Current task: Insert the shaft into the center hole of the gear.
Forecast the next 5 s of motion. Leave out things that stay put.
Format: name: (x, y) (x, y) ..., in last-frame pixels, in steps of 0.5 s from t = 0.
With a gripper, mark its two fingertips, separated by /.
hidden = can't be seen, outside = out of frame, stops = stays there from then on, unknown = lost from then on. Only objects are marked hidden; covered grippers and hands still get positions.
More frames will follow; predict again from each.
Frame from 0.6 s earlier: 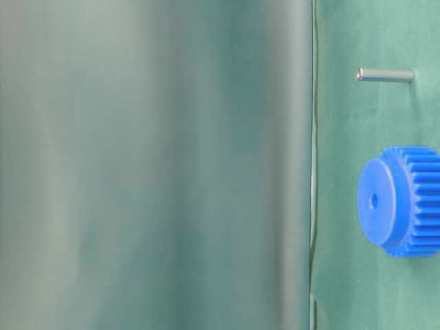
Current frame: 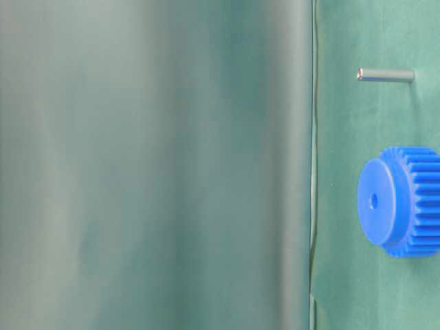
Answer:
metal shaft: (386, 75) (386, 75) (386, 75) (386, 75) (386, 73) (356, 94) (302, 135) (286, 184) (322, 213) (345, 208) (342, 194)
black robot gripper: outside outside (371, 78)/(345, 80) (380, 80)/(355, 82) (370, 79)/(360, 82) (336, 102)/(330, 103) (280, 142)/(275, 141) (264, 191)/(259, 190) (303, 226)/(299, 223) (327, 223)/(323, 220) (324, 206)/(320, 203)

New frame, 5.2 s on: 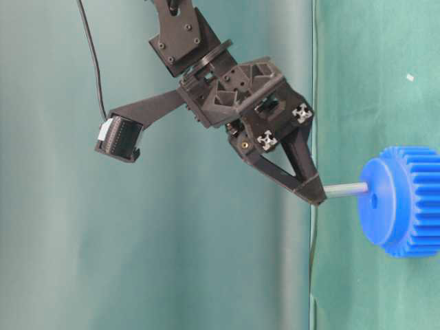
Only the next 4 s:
metal shaft: (340, 190) (348, 197) (357, 203) (373, 208) (389, 213) stops
blue plastic gear: (402, 201) (402, 201) (402, 201) (402, 207) (401, 214) stops
black robot gripper: (322, 202)/(318, 200) (330, 208)/(326, 206) (339, 214)/(335, 211) (356, 220)/(351, 216) (372, 226)/(366, 220) (376, 227)/(362, 218) (386, 227)/(361, 214) (252, 197)/(237, 187) (197, 144)/(186, 137)

